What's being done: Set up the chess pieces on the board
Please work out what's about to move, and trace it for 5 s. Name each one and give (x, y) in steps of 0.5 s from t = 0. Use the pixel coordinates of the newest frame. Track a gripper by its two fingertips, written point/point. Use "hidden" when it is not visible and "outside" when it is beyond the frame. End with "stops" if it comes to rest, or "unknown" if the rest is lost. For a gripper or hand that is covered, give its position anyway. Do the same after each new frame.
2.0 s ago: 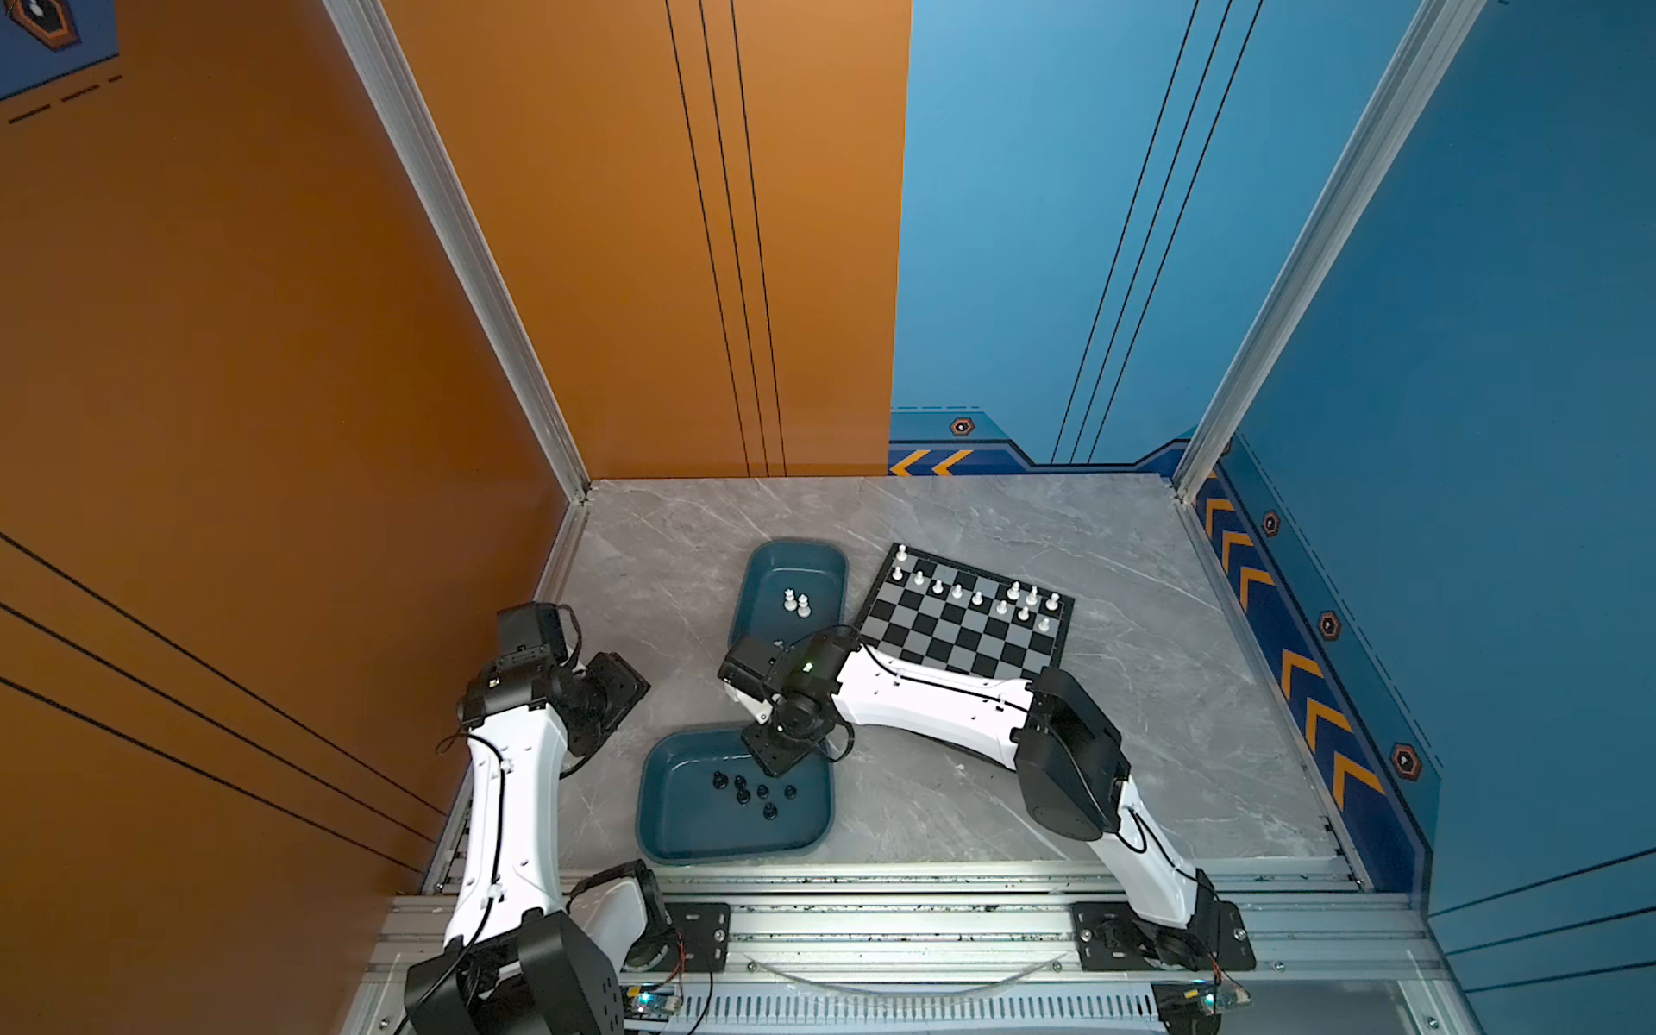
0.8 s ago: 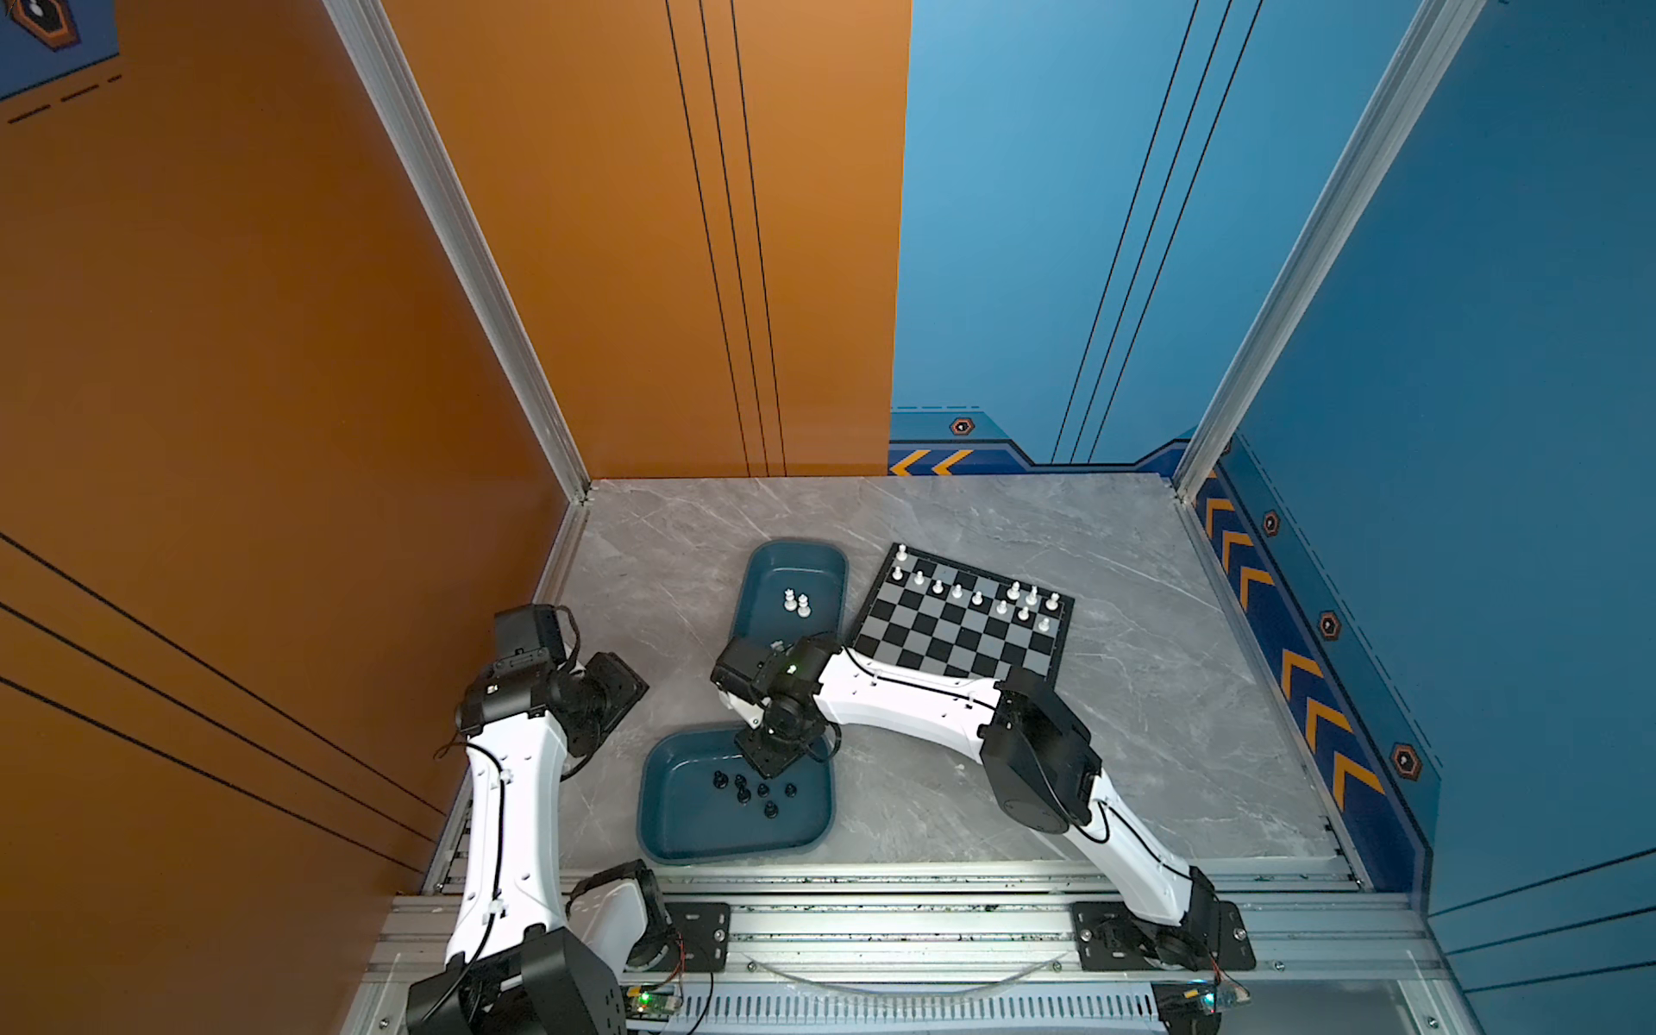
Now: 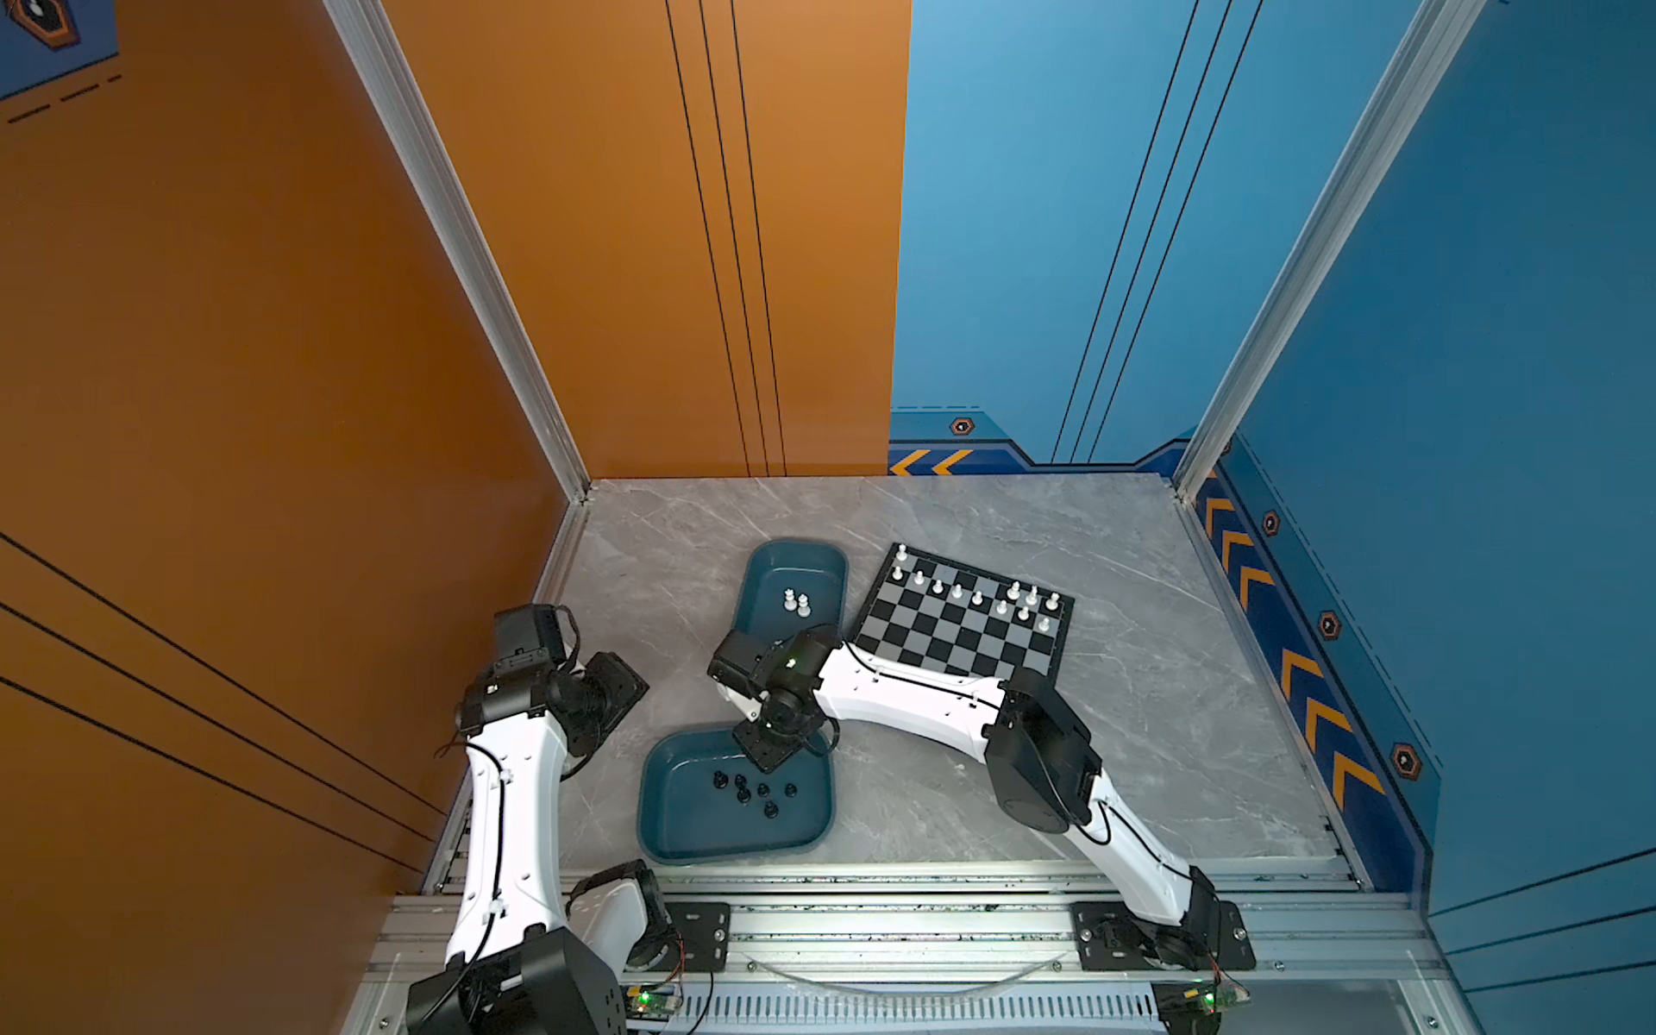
robot's left gripper: (617, 719)/(645, 685) (641, 695)/(670, 663) (716, 674)/(751, 653) (759, 668)/(795, 654) (756, 660)/(793, 645) (749, 656)/(785, 641) (746, 653)/(782, 637) (746, 653)/(782, 638) (727, 698)/(766, 687) (697, 789)/(729, 778) (697, 782)/(723, 771)
robot's right gripper: (762, 759)/(769, 753) (790, 702)/(797, 697) (882, 698)/(889, 694) (912, 700)/(919, 696) (911, 696)/(918, 693) (915, 706)/(922, 702) (911, 708)/(927, 699) (904, 702)/(928, 689) (880, 625)/(944, 600) (918, 664)/(984, 638) (931, 676)/(998, 652)

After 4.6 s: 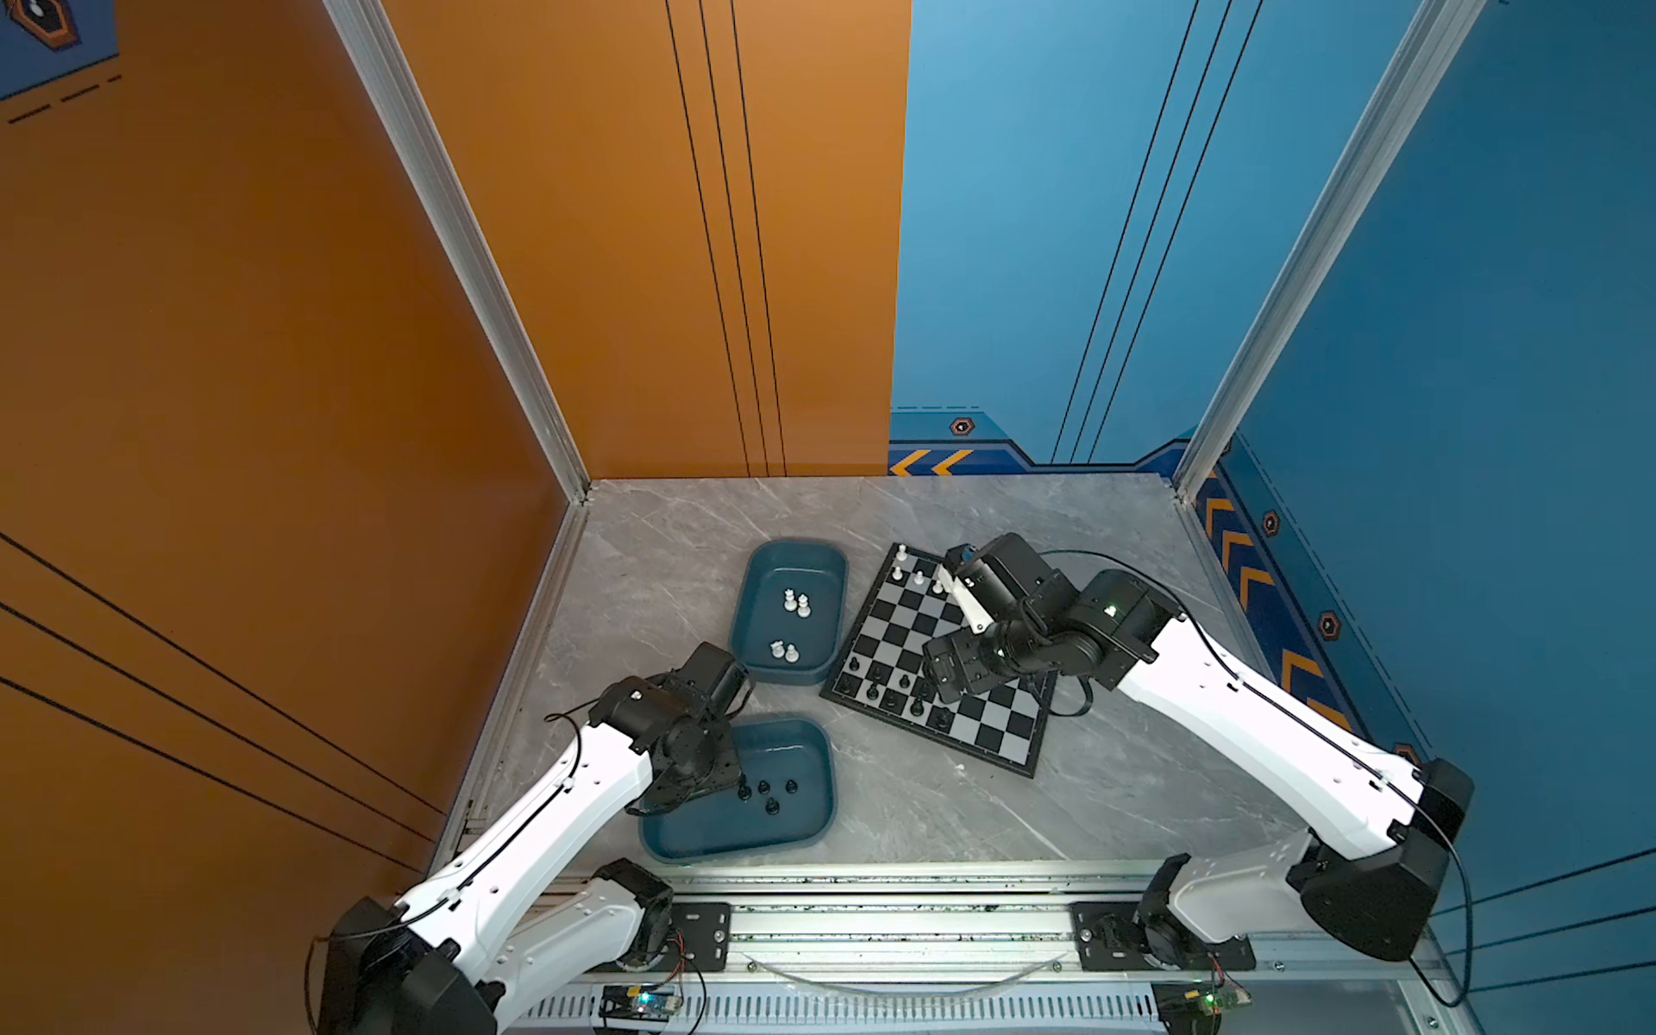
robot's left gripper: (693, 788)/(725, 777) (699, 780)/(724, 770) (705, 780)/(724, 773) (717, 776)/(721, 775) (725, 731)/(729, 729) (841, 644)/(845, 644) (961, 654)/(966, 655) (972, 693)/(976, 694) (970, 704)/(973, 705) stops
robot's right gripper: (926, 673)/(993, 647) (930, 674)/(997, 651) (929, 668)/(997, 647) (932, 660)/(1000, 641) (939, 652)/(1007, 635) (1009, 649)/(1082, 645) (1087, 690)/(1168, 697) (1108, 713)/(1191, 725) (1117, 726)/(1202, 740) stops

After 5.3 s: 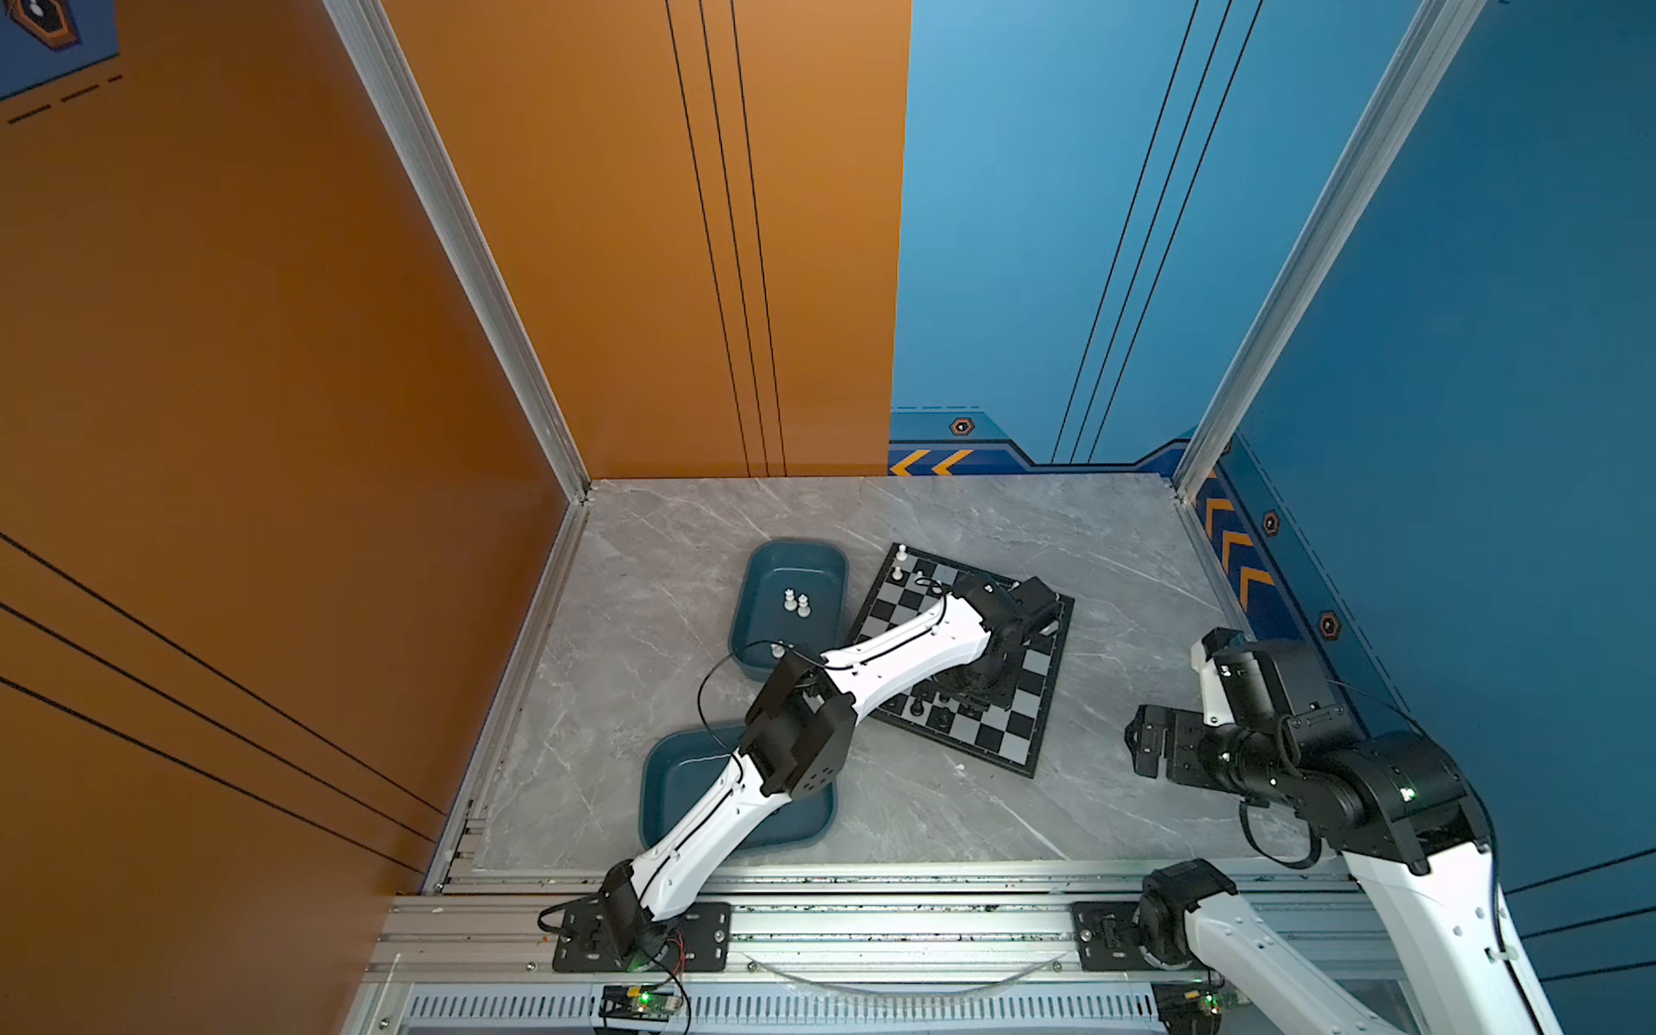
robot's left gripper: (973, 706)/(978, 708) (989, 735)/(993, 737) (1000, 753)/(1004, 755) (969, 724)/(973, 725) (962, 721)/(970, 725) (964, 725)/(971, 729) (965, 712)/(990, 725) (856, 641)/(891, 646) (703, 769)/(737, 757) (733, 778)/(757, 769) (738, 787)/(756, 781)
robot's right gripper: (1127, 735)/(1213, 749) (1129, 736)/(1216, 751) (1138, 749)/(1226, 764) (1143, 754)/(1231, 769) (1143, 756)/(1232, 771) (1143, 756)/(1232, 771) (1143, 756)/(1232, 771) (1101, 713)/(1181, 725) (971, 651)/(1039, 642) (946, 629)/(1013, 617) (950, 627)/(1017, 617)

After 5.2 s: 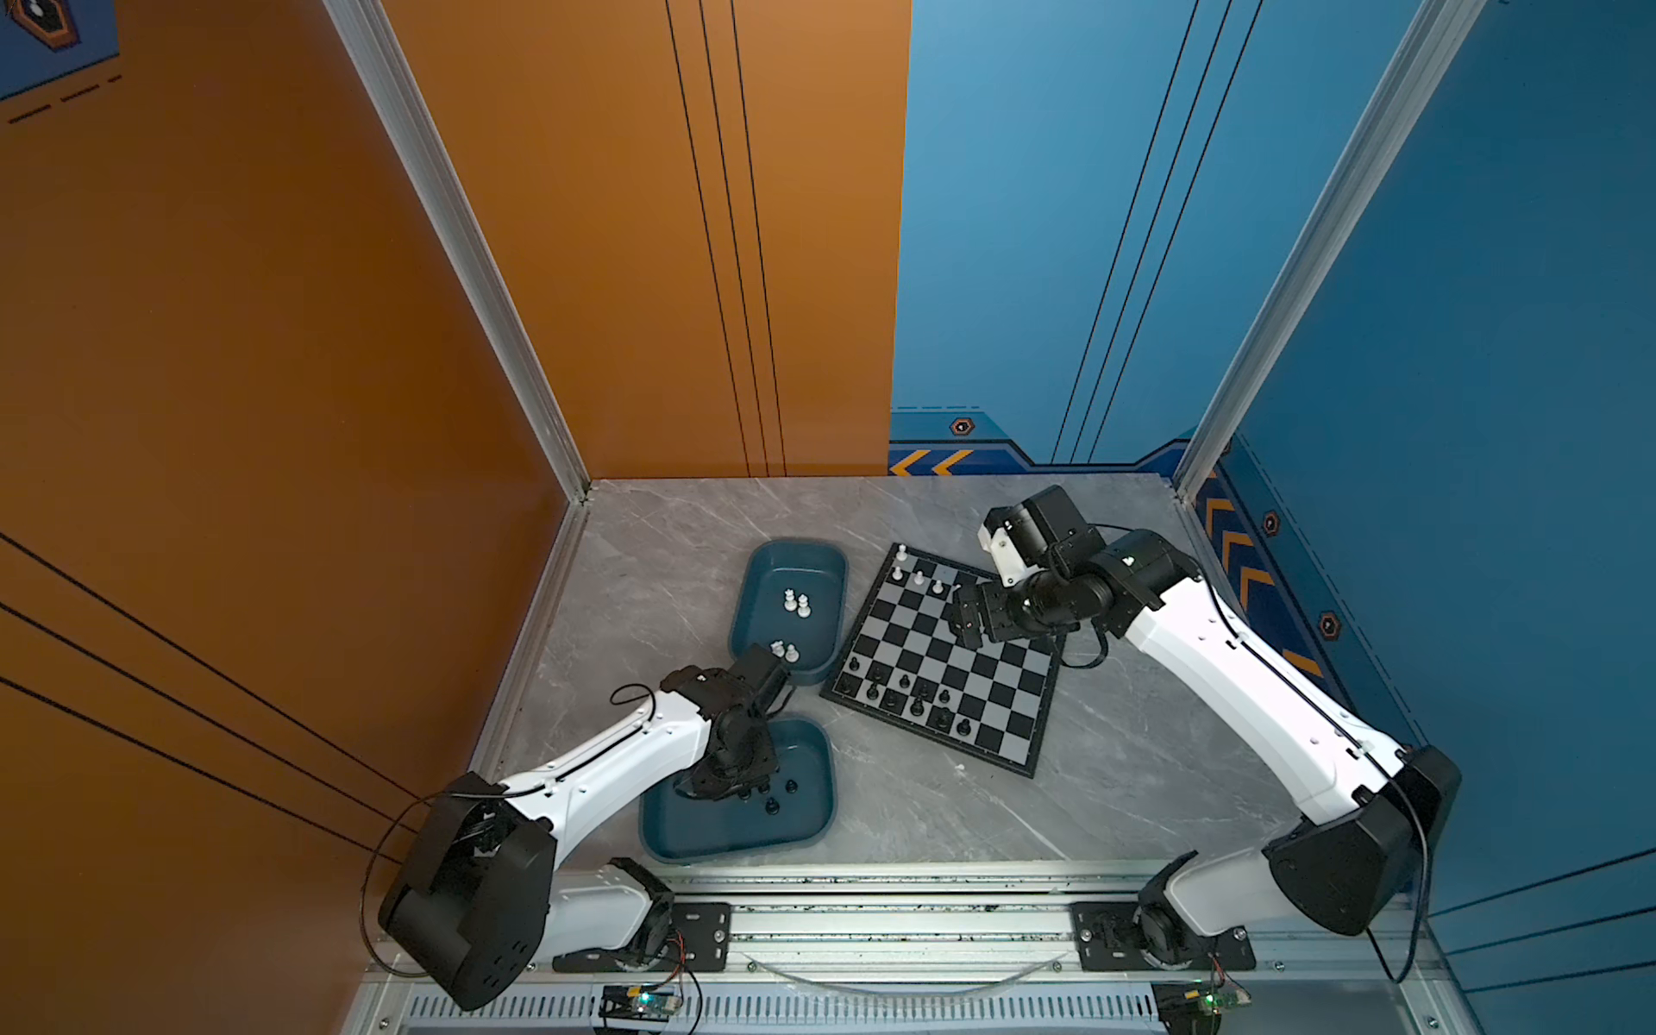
black chess piece: (743, 792) (743, 792) hidden hidden hidden hidden hidden (1012, 745) stops
robot's left gripper: (736, 788)/(753, 782) (737, 791)/(750, 787) (742, 789)/(747, 787) (763, 740)/(767, 739) (909, 676)/(912, 676) (999, 734)/(1003, 735) (1014, 741)/(1017, 742) (1014, 747)/(1020, 749) (1013, 737)/(1038, 749) (935, 652)/(967, 660) (710, 786)/(745, 775)
robot's right gripper: (951, 626)/(1018, 617) (955, 625)/(1022, 617) (957, 624)/(1024, 616) (968, 631)/(1036, 624) (1043, 671)/(1116, 670) (1103, 721)/(1184, 729) (1124, 746)/(1209, 758) (1137, 755)/(1224, 769) (1140, 757)/(1228, 771) (1105, 717)/(1187, 729) (976, 649)/(1045, 644)

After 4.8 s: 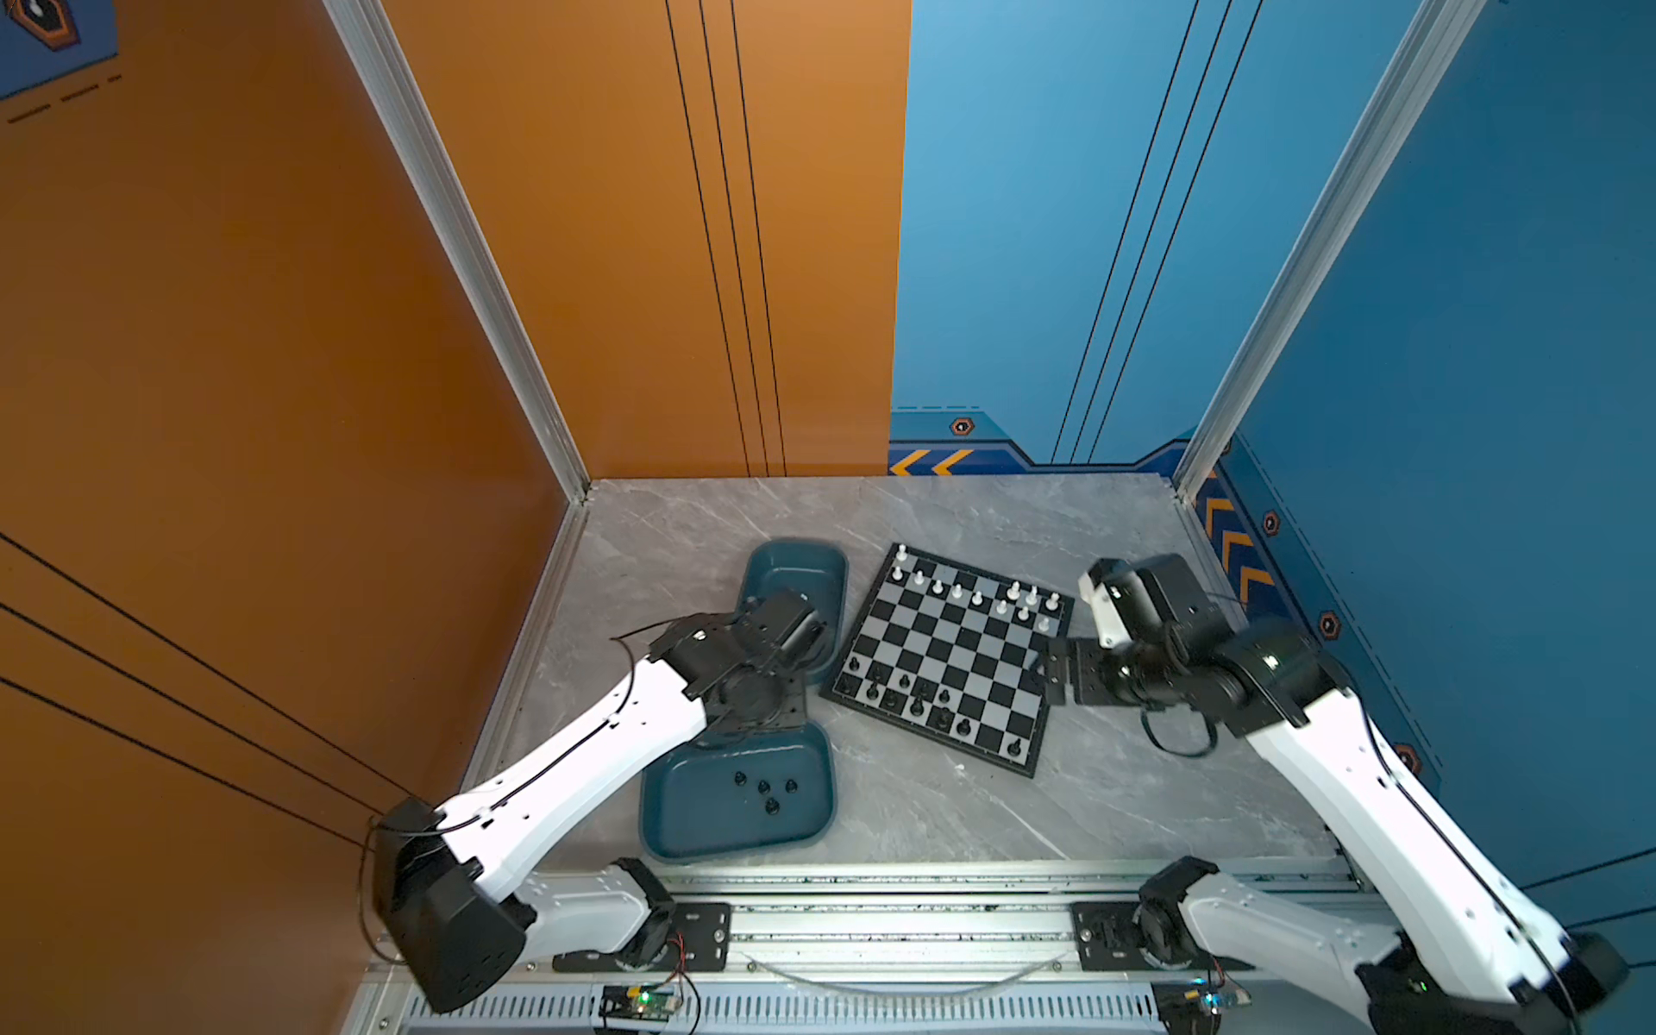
robot's left gripper: (760, 714)/(796, 711) (726, 794)/(759, 781) (764, 798)/(789, 790) (769, 805)/(789, 799) (772, 812)/(779, 810) (776, 812)/(781, 811) (796, 764)/(802, 762) (919, 691)/(925, 692) (1012, 718)/(1018, 720) (1013, 731)/(1020, 733) (1012, 727)/(1034, 734)
robot's right gripper: (1032, 674)/(1106, 676) (932, 624)/(998, 616) (935, 610)/(1001, 604) (941, 619)/(1007, 613) (946, 619)/(1012, 613) (950, 624)/(1016, 618) (958, 633)/(1025, 627) (1042, 663)/(1117, 665) (1117, 719)/(1202, 733) (1151, 744)/(1241, 764) (1154, 745)/(1246, 765)

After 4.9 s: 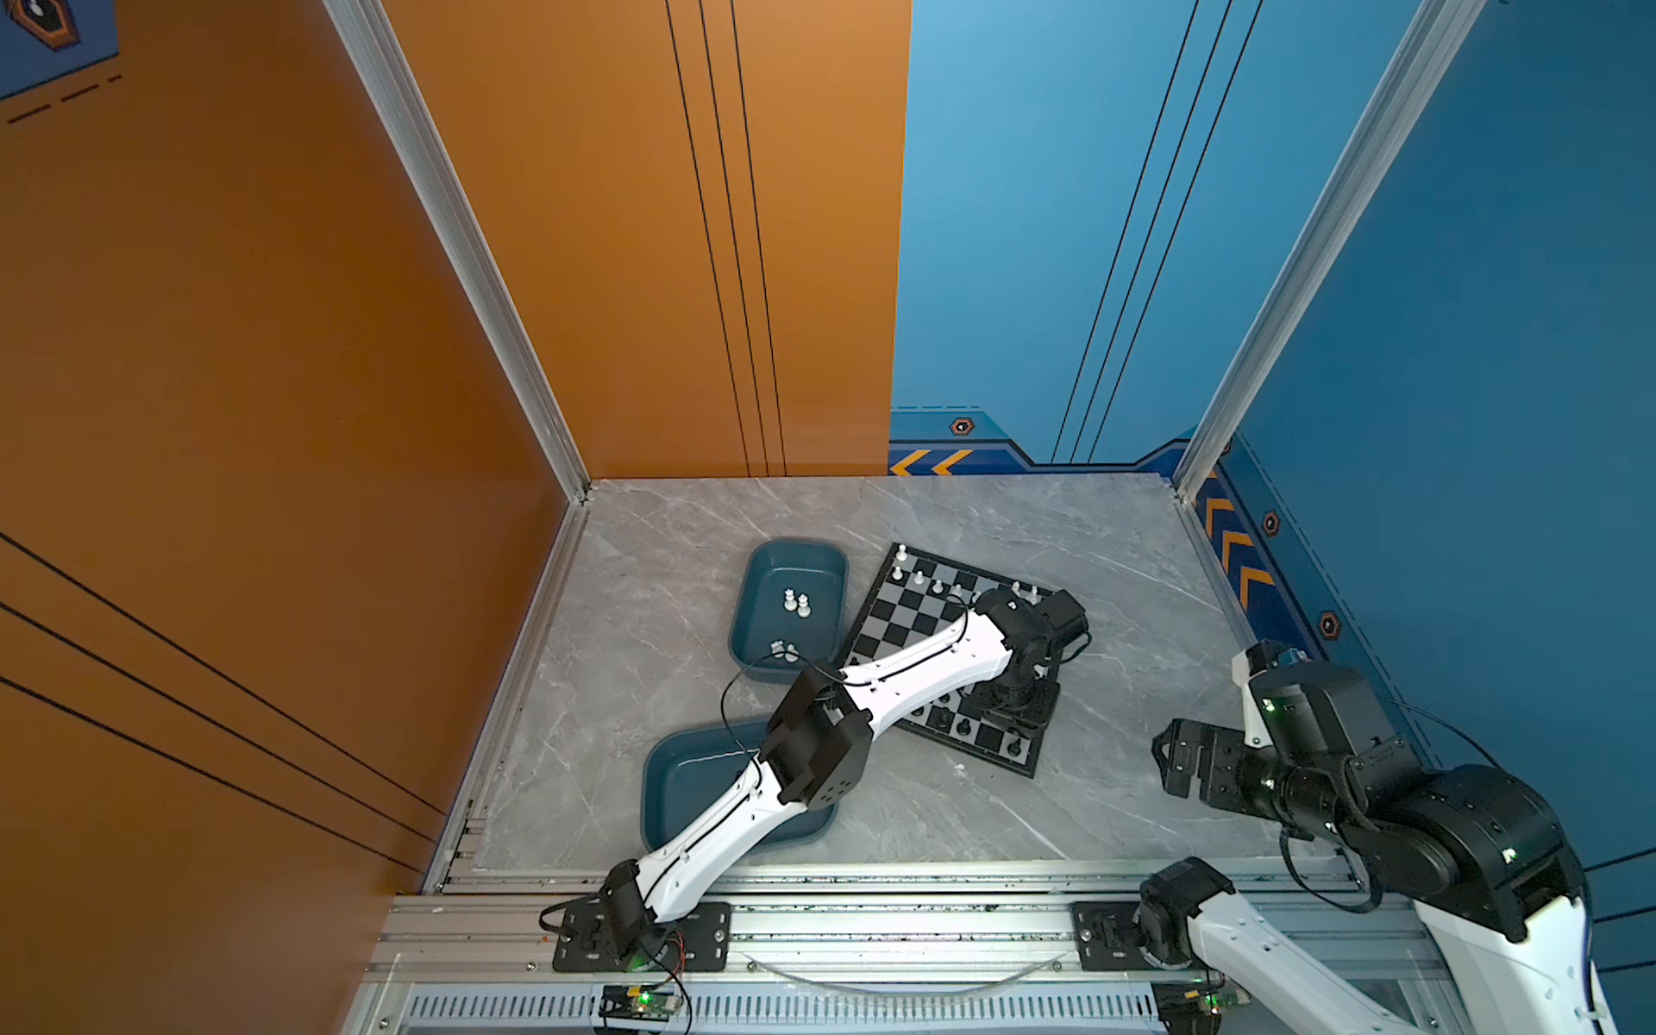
robot's left gripper: (1011, 728)/(1032, 735) (1007, 727)/(1030, 734) (1000, 732)/(1023, 741) (1006, 737)/(1021, 744) (1007, 739)/(1020, 745) (1010, 744)/(1022, 749) (1008, 750)/(1013, 753) (1005, 747)/(1008, 748) (984, 733)/(987, 735) stops

